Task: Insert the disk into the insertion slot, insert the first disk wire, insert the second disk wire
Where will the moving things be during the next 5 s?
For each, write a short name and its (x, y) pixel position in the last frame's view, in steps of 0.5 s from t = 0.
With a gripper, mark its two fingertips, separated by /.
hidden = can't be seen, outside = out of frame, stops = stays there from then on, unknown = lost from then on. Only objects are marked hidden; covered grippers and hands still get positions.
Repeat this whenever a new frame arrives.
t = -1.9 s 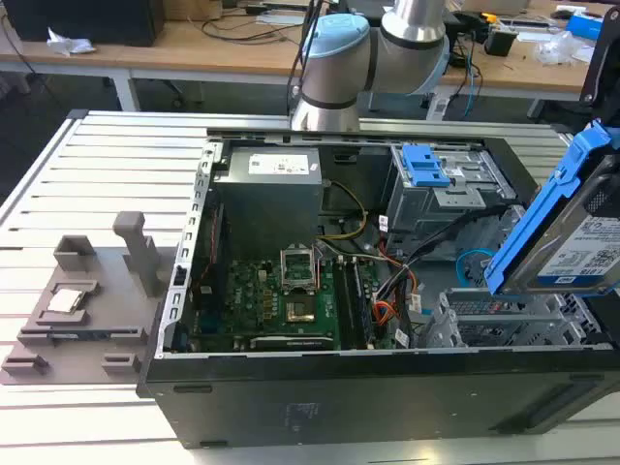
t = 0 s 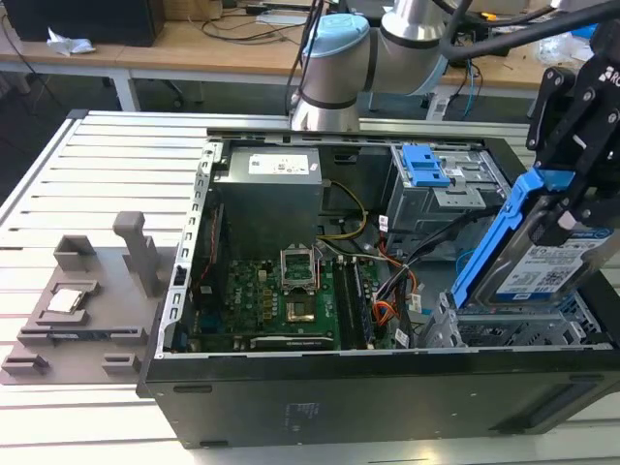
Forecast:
hard disk in blue caddy: (542, 242) (535, 251) (528, 260) (520, 270) (515, 277) (512, 281) (511, 283) (492, 312) (480, 329) stops
gripper: (525, 212)/(540, 238) (519, 221)/(533, 246) (513, 230)/(526, 255) (506, 241)/(518, 265) (499, 251)/(511, 276) (497, 254)/(509, 278) (497, 254)/(509, 279) (496, 250)/(511, 282) (501, 264)/(504, 269) (510, 268)/(511, 269) (522, 276)/(522, 276)

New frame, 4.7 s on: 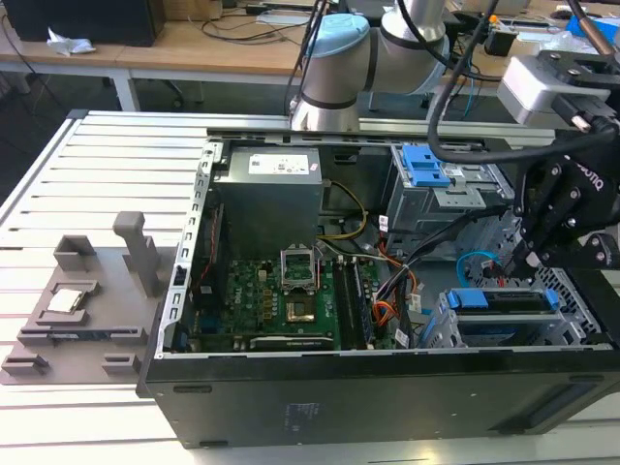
gripper: (517, 270)/(517, 271) (525, 282)/(526, 282) (527, 282)/(527, 283) (527, 282)/(528, 283) (527, 280)/(529, 285) (522, 270)/(531, 288) (519, 252)/(528, 269) (523, 249)/(532, 266) (519, 250)/(528, 266) (517, 254)/(525, 269) (519, 259)/(523, 265)

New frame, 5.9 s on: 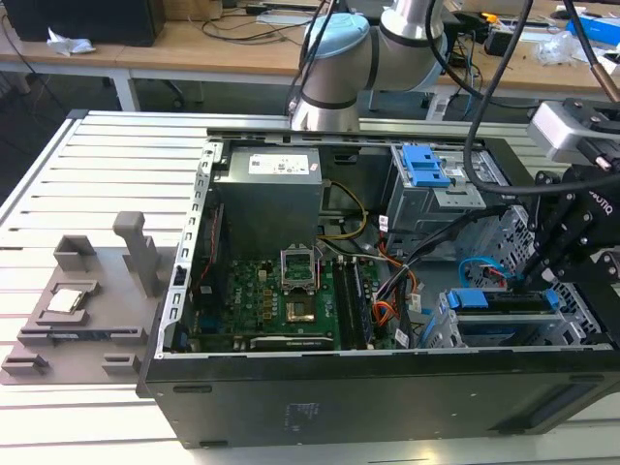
gripper: (525, 277)/(528, 283) (523, 279)/(527, 286) (520, 284)/(523, 291) (520, 286)/(523, 292) (519, 282)/(525, 294) (531, 265)/(538, 276) (548, 250)/(548, 250) (549, 248)/(549, 249) (549, 248)/(549, 249) (549, 248)/(549, 249) (543, 239)/(555, 257)

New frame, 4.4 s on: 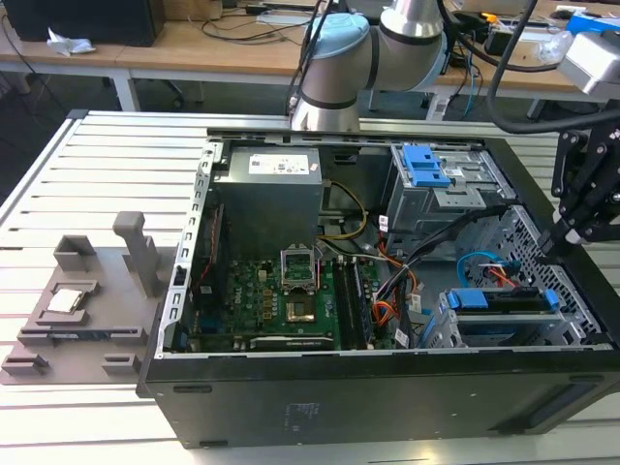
gripper: (549, 248)/(549, 249) (545, 242)/(553, 255) (542, 239)/(557, 260) (536, 243)/(554, 264) (510, 253)/(527, 274) (501, 258)/(518, 279) (499, 259)/(516, 280) (500, 260)/(516, 280) (505, 267)/(509, 272) stops

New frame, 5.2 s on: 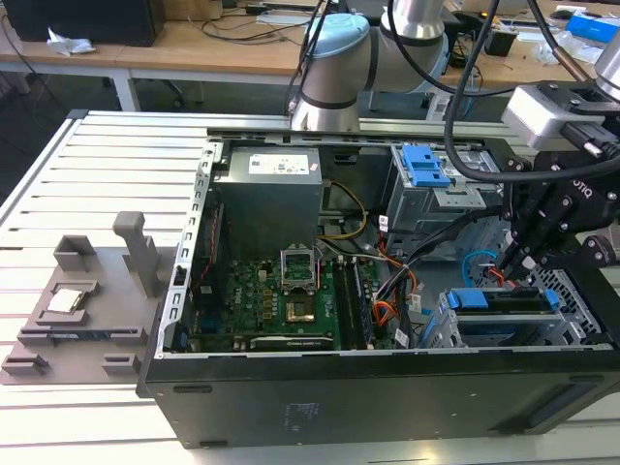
gripper: (505, 267)/(508, 272) (505, 273)/(508, 278) (502, 277)/(505, 282) (501, 281)/(504, 286) stops

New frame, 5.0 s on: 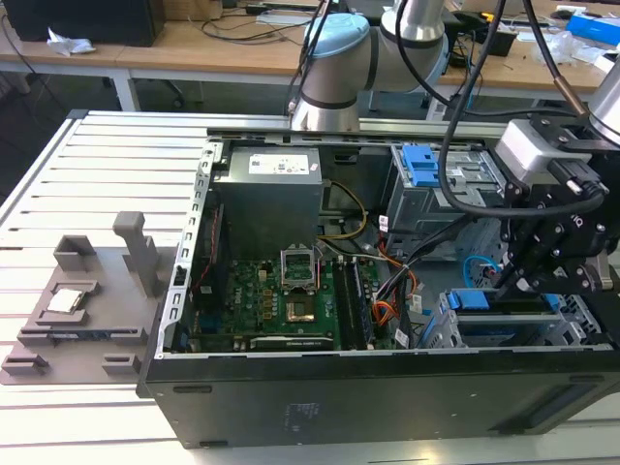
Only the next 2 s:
gripper: (501, 286)/(504, 291) (500, 287)/(503, 292) (499, 289)/(501, 294) (496, 283)/(504, 300) (504, 272)/(513, 289)

